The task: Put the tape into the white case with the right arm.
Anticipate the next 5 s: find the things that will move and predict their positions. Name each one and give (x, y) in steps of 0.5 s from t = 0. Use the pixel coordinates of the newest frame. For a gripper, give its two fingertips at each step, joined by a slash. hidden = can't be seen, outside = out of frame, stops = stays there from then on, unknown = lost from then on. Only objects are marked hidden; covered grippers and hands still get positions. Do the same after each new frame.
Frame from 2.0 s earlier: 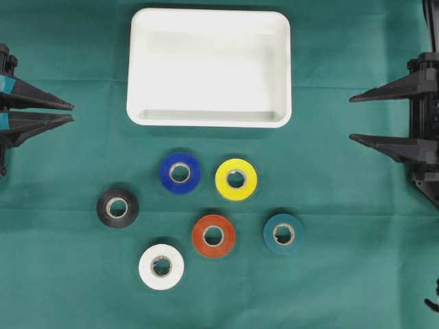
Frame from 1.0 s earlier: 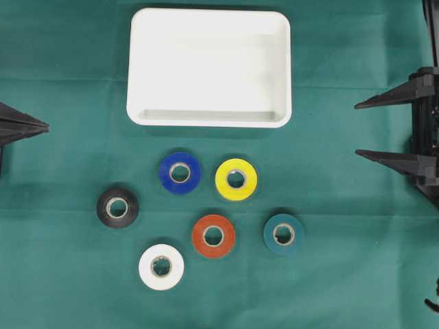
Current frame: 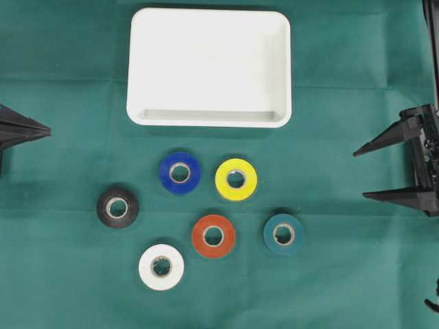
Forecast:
teal tape roll: (283, 234) (283, 234) (283, 234) (283, 234) (283, 234) (283, 234) (283, 234) (283, 234) (283, 234) (283, 234) (280, 221)
robot's right gripper: (372, 197)/(360, 154) (365, 201)/(353, 159) (339, 218)/(326, 177) (305, 238)/(289, 198) (289, 244)/(274, 205) (298, 236)/(286, 199) (287, 239)/(276, 204) (278, 241)/(267, 207) (280, 224)/(278, 219) (279, 223)/(278, 219) (279, 216)/(278, 211)

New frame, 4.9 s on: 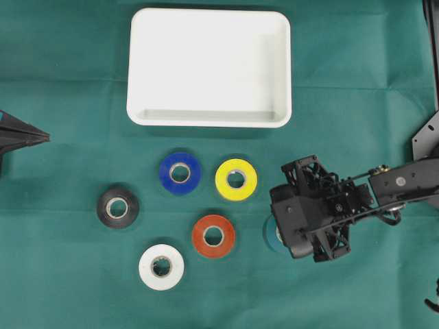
teal tape roll: (283, 234) (264, 168) (263, 98) (252, 90) (241, 82) (241, 85) (241, 87) stops
robot's right gripper: (281, 222)/(280, 217) (263, 155)/(263, 150) (266, 85)/(268, 81) (266, 75)/(268, 71) (262, 88)/(273, 61) (298, 99)/(309, 70) (345, 108)/(356, 77) (349, 143)/(354, 111) (359, 171)/(357, 138) (347, 177)/(344, 144) (301, 187)/(296, 154)

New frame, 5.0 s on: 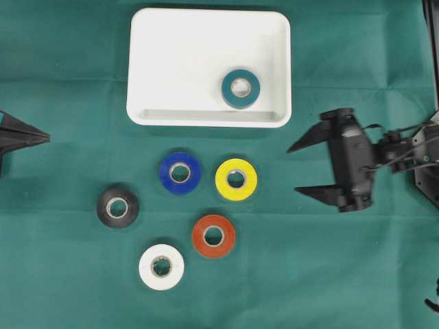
yellow tape roll: (236, 180) (236, 180) (236, 180) (236, 180) (236, 180) (238, 178) (240, 174) (241, 169) (235, 123) (242, 83) (253, 48)
robot's right gripper: (301, 187)/(296, 154) (252, 193)/(248, 160) (231, 199)/(227, 166) (251, 208)/(246, 177) (249, 209)/(245, 177) (244, 198)/(243, 191) (246, 194)/(245, 189) (247, 188)/(246, 183) (235, 142)/(235, 136) (243, 66)/(245, 61) (249, 44)/(252, 40)

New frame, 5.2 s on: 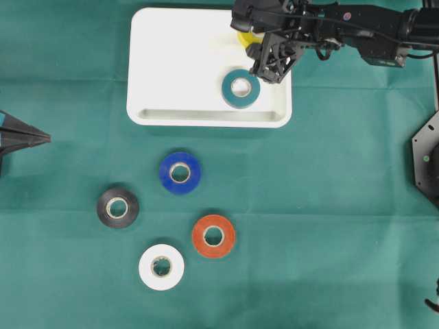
yellow tape roll: (257, 34) (255, 48) stops
robot's right gripper: (249, 45)/(256, 32) (250, 57)/(264, 31) (294, 72)/(308, 45) (331, 89)/(344, 61) (328, 126)/(336, 96) (338, 176)/(336, 144) (337, 192)/(332, 160) (293, 208)/(286, 175) (229, 232)/(221, 199) (178, 263)/(170, 229) (154, 272)/(147, 238)

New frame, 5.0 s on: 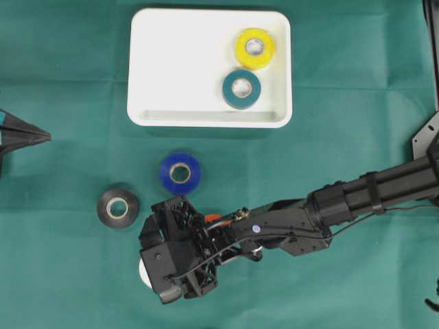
white tape roll: (161, 267) (161, 267) (161, 266) (159, 264) (158, 261) (153, 239) (145, 176) (146, 117) (156, 90) (163, 88) (165, 93)
robot's right gripper: (154, 271)/(147, 238) (162, 262)/(156, 230) (159, 262)/(153, 230) (157, 250)/(156, 245) (159, 248)/(158, 243) (156, 235)/(156, 229) (147, 160)/(148, 155) (151, 87)/(153, 83) (163, 71)/(165, 66) (171, 72)/(173, 67) (163, 84)/(174, 58)

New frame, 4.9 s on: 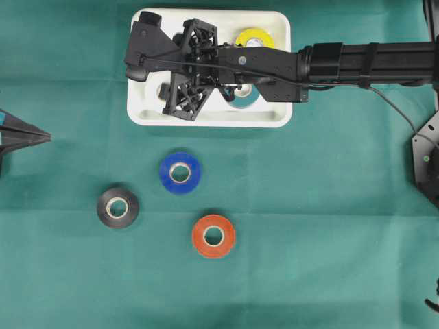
robot's right gripper: (166, 78)/(172, 64) (170, 83)/(181, 56) (216, 95)/(225, 68) (269, 115)/(275, 88) (326, 132)/(331, 104) (346, 137)/(350, 110) (355, 180)/(351, 151) (342, 183)/(337, 154) (277, 190)/(274, 160) (191, 199)/(189, 169) (134, 207)/(133, 177)

